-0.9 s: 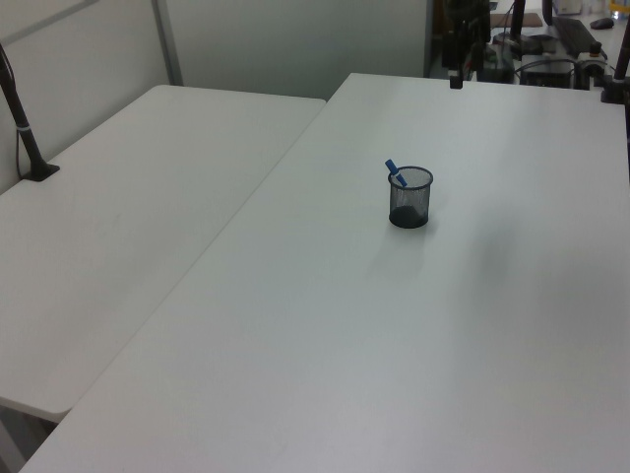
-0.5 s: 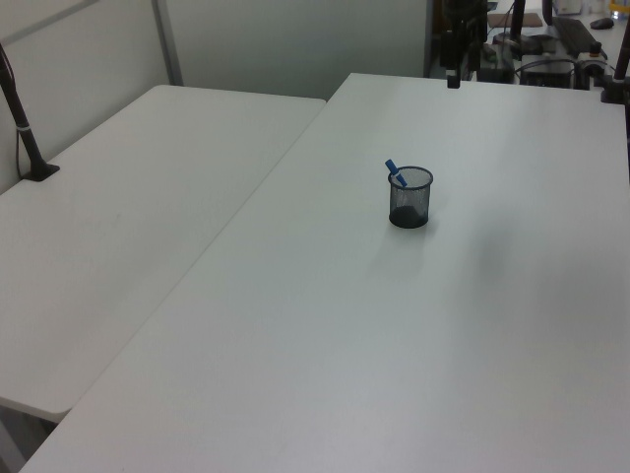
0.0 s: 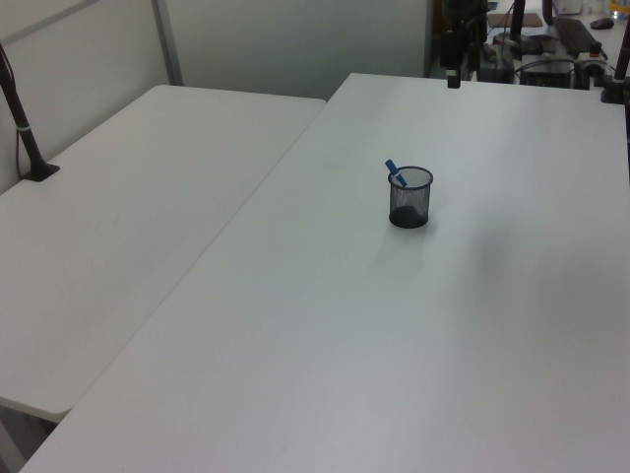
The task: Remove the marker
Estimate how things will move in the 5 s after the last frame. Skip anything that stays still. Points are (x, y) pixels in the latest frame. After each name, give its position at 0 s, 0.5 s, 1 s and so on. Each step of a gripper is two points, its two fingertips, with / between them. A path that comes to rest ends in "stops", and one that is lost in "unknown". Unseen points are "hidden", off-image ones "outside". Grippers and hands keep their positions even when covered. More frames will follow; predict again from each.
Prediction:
blue and white marker: (405, 187) (405, 187) (405, 187) (405, 187) (405, 187) (405, 187) (404, 187) (404, 184) (404, 169) (401, 138) (424, 158)
gripper: (473, 71)/(455, 88) (472, 72)/(454, 89) (453, 87)/(437, 104) (420, 119)/(404, 137) (403, 138)/(387, 155) (392, 157)/(380, 171) (386, 165)/(381, 170) (385, 162)/(382, 166) (385, 143)/(381, 146) (382, 109)/(378, 113) (399, 132)/(396, 136)

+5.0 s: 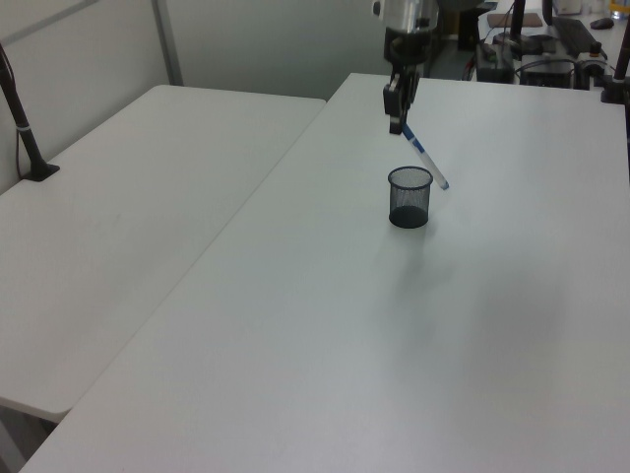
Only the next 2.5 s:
blue and white marker: (424, 157) (436, 230) (451, 278) (455, 289) stops
gripper: (399, 131)/(396, 134) (403, 214)/(401, 219) (413, 269)/(412, 275) (413, 261)/(408, 283) (403, 177)/(391, 201) (459, 83)/(443, 100)

